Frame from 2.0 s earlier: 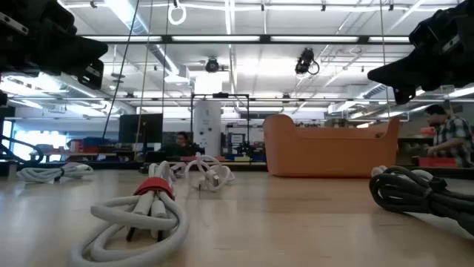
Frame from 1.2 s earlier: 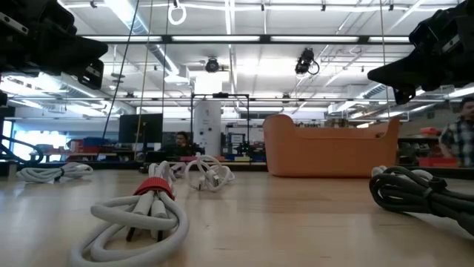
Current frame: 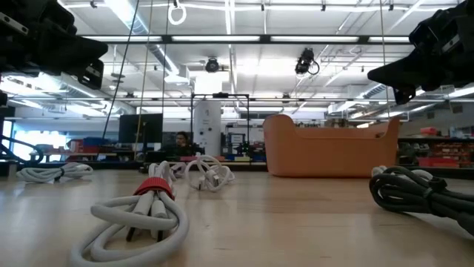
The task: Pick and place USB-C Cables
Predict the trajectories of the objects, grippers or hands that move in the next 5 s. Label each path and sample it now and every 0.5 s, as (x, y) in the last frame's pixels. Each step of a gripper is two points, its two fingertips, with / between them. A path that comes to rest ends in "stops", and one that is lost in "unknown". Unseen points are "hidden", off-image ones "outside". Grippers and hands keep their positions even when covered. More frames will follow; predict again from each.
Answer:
robot's left gripper: (106, 51)/(104, 49) (109, 50)/(107, 48) (122, 30)/(121, 28) (122, 21)/(121, 18) (124, 27)/(123, 25) outside (161, 28)/(165, 20) (142, 89)/(153, 91) (141, 125)/(152, 129) (148, 148)/(163, 153) (146, 168)/(162, 173)
robot's right gripper: (368, 77)/(367, 78) (368, 77)/(367, 78) (368, 77)/(367, 78) (375, 11)/(374, 12) outside outside outside outside outside outside outside

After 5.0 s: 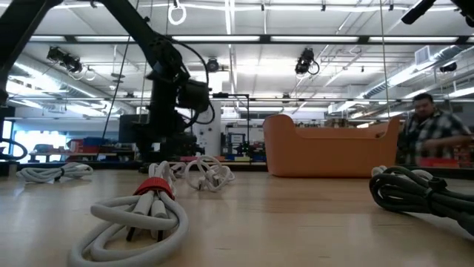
small black coiled cable: (154, 168) (154, 168) (167, 133) hidden hidden hidden hidden hidden hidden hidden hidden
robot's left gripper: (146, 168)/(162, 173) (154, 178)/(159, 179) (173, 125)/(174, 125) outside outside outside stops

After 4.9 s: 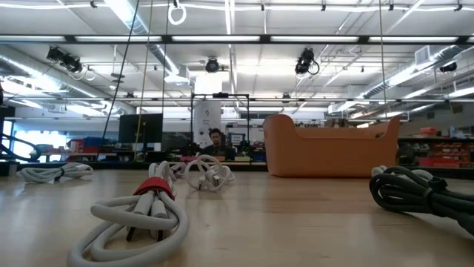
small black coiled cable: hidden hidden hidden hidden (329, 110) (338, 116) (347, 123) (351, 118) (343, 120) (324, 138) hidden
robot's right gripper: outside outside outside (279, 56)/(280, 57) (317, 110)/(318, 111) (337, 134)/(338, 134) (335, 128)/(335, 128) (331, 99)/(331, 100) (332, 124)/(332, 124) (318, 140)/(317, 141) (315, 141)/(313, 142)

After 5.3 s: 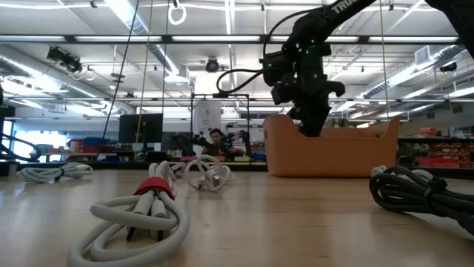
pale pink coiled cable: (177, 171) (177, 171) (177, 171) (177, 171) (177, 171) (177, 171) (177, 171) (177, 171) (175, 153) (160, 60) (153, 42)
robot's left gripper: outside outside outside outside (170, 33)/(179, 24) (139, 115)/(157, 110) (153, 167)/(171, 161) (165, 183)/(181, 177) (169, 162)/(171, 162) (158, 63)/(159, 61) (149, 42)/(150, 41)
robot's right gripper: (312, 143)/(311, 143) (327, 163)/(326, 163) (328, 169)/(324, 170) (321, 155)/(317, 156) (292, 98)/(290, 101) (261, 28)/(261, 30) (270, 6)/(269, 9) (276, 9)/(276, 12) (292, 17)/(292, 20) (310, 55)/(310, 57) (336, 126)/(334, 129)

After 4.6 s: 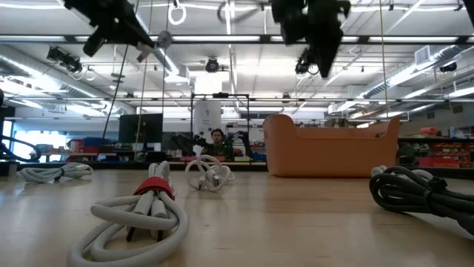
pale pink coiled cable: (155, 45) (152, 41) (150, 39) (151, 38) (151, 37) (151, 37) (151, 37) (151, 37) (156, 36) (171, 42) (208, 67)
orange plastic bin: (331, 148) (331, 148) (331, 148) (329, 148) (297, 139) (262, 135) (250, 142) (248, 146) stops
robot's left gripper: (153, 49)/(154, 47) (149, 42)/(150, 41) (149, 42)/(150, 41) (149, 42)/(150, 40) (150, 40)/(151, 39) (150, 40)/(151, 39) (150, 40)/(151, 39) (150, 40)/(151, 39) (151, 39)/(151, 38) (176, 35)/(177, 33) (231, 39)/(231, 38)
robot's right gripper: (328, 79)/(327, 82) (336, 132)/(333, 135) (328, 152)/(325, 153) (325, 158)/(325, 158) (281, 140)/(281, 140) (245, 133)/(245, 133) (238, 153)/(238, 153) (235, 151)/(235, 152) (213, 62)/(213, 70) outside outside

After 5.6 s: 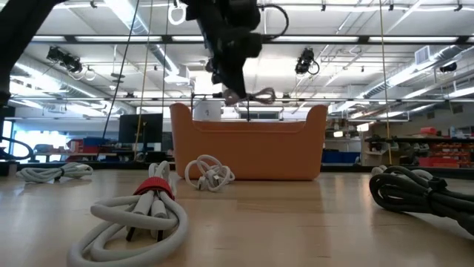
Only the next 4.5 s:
pale pink coiled cable: (249, 96) hidden hidden hidden (259, 124) (255, 129) hidden hidden hidden hidden
orange plastic bin: (248, 146) (248, 146) (251, 139) (260, 132) (262, 140) (261, 146) stops
robot's left gripper: (243, 99)/(244, 98) (230, 126)/(230, 125) (229, 153)/(229, 152) (232, 159)/(232, 158) (255, 131)/(255, 130) (249, 140)/(249, 140) (238, 160)/(238, 160) (246, 147)/(246, 147) stops

